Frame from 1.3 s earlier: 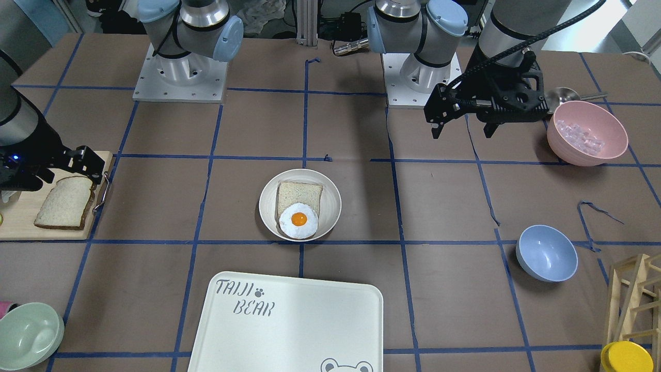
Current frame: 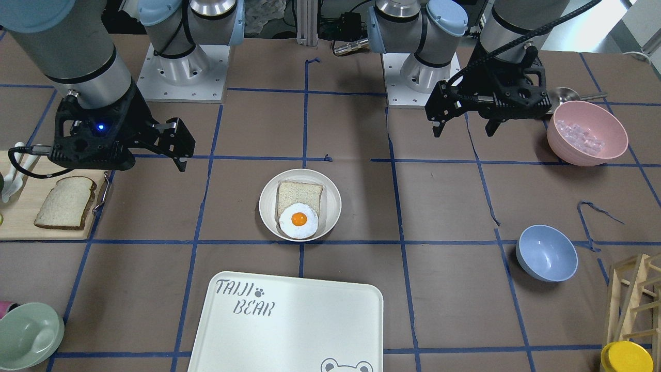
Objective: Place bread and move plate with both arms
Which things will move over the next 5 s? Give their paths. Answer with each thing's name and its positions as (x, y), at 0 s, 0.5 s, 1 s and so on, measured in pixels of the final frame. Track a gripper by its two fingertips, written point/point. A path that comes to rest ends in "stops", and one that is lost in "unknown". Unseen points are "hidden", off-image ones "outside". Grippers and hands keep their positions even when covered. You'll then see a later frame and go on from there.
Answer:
dark-crusted bread slice: (65, 203) (65, 203) (65, 203) (65, 203) (65, 203) (65, 203) (65, 203) (68, 202) (81, 200) (94, 198) (176, 195)
robot's right gripper: (181, 166)/(127, 165) (180, 168)/(127, 166) (151, 173)/(101, 172) (110, 200)/(66, 193) (110, 203)/(76, 196) (101, 200)/(80, 197) (96, 192)/(92, 192) (89, 189)/(85, 188) (90, 185)/(88, 185) (112, 175)/(110, 175) (185, 163)/(183, 163)

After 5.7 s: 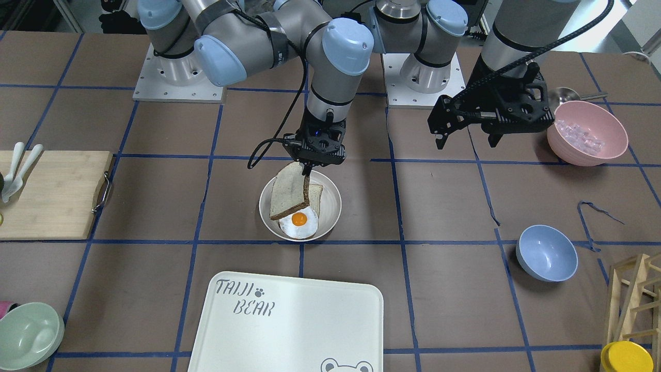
dark-crusted bread slice: (290, 191) (293, 195) (297, 199) stops
robot's left gripper: (488, 144)/(440, 146) (488, 144)/(440, 146) (487, 147)/(439, 149) (486, 151)/(439, 153) (466, 161)/(422, 163) (413, 184)/(374, 183) (379, 194)/(342, 189) (364, 207)/(331, 201) (355, 209)/(334, 205) (353, 209)/(332, 205) (346, 207)/(334, 205)
robot's right gripper: (303, 172)/(301, 171) (312, 178)/(311, 177) (310, 184)/(307, 183) (287, 197)/(250, 194) (222, 188)/(167, 187) (202, 188)/(146, 187) (190, 178)/(132, 176) (191, 157)/(133, 155) (192, 150)/(133, 151) stops

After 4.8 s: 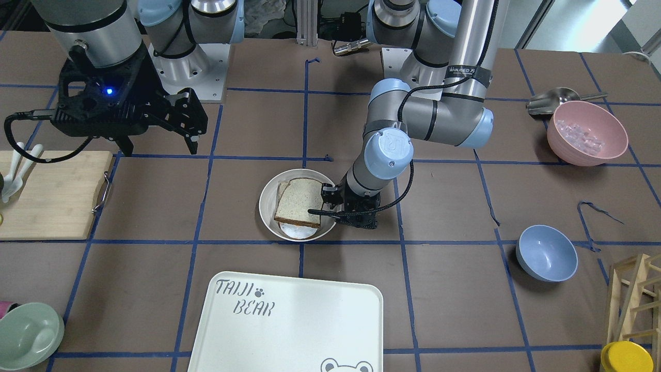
dark-crusted bread slice: (301, 203) (298, 203) (296, 206) (298, 216) (294, 250) (288, 299) (284, 323) (282, 332) (280, 341) stops
round white plate: (301, 205) (298, 205) (297, 209) (298, 220) (296, 254) (292, 304) (289, 327) (287, 335) (285, 343) stops
pale square bread slice: (299, 202) (296, 202) (295, 206) (296, 217) (294, 251) (290, 300) (287, 324) (285, 333) (283, 341) stops
fried egg: (299, 220) (296, 221) (295, 226) (298, 240) (296, 276) (292, 328) hidden hidden hidden hidden hidden
robot's left gripper: (350, 208)/(331, 205) (339, 205)/(337, 205) (337, 205)/(335, 205) (344, 214)/(342, 214) (345, 257)/(343, 257) (340, 309)/(338, 309) (337, 334)/(335, 334) (344, 344)/(328, 344) (397, 334)/(355, 335) (441, 276)/(398, 280) (474, 203)/(429, 207)

